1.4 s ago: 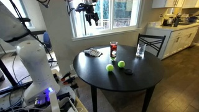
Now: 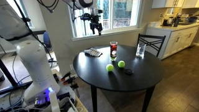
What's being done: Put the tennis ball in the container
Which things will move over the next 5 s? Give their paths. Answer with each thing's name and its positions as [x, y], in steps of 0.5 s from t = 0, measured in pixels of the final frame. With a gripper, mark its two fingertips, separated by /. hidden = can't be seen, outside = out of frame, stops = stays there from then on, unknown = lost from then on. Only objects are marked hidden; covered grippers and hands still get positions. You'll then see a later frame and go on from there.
gripper: [100, 36]/[95, 34] [102, 42]/[96, 40] [101, 48]/[97, 45] [106, 56]/[101, 53] [108, 57]/[102, 55] [109, 61]/[104, 58] [112, 67]/[107, 63] [114, 70]/[109, 66] [114, 71]/[110, 67] [113, 71]/[110, 68] [115, 70]/[112, 67]

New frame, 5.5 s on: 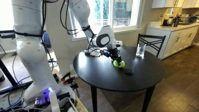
yellow-green tennis ball: [117, 63] [119, 55] [119, 52] [120, 49] [117, 44] [114, 37] [115, 38] [115, 39] [115, 39] [114, 38] [114, 46]
gripper: [119, 65]/[115, 63] [122, 56]/[118, 54] [122, 52]/[118, 50] [122, 52]/[118, 50] [119, 46]/[116, 44] [117, 39]/[113, 37] [116, 40]/[112, 38] [119, 42]/[115, 40] [118, 40]/[114, 38] [116, 40]/[112, 38] [116, 41]/[111, 39]

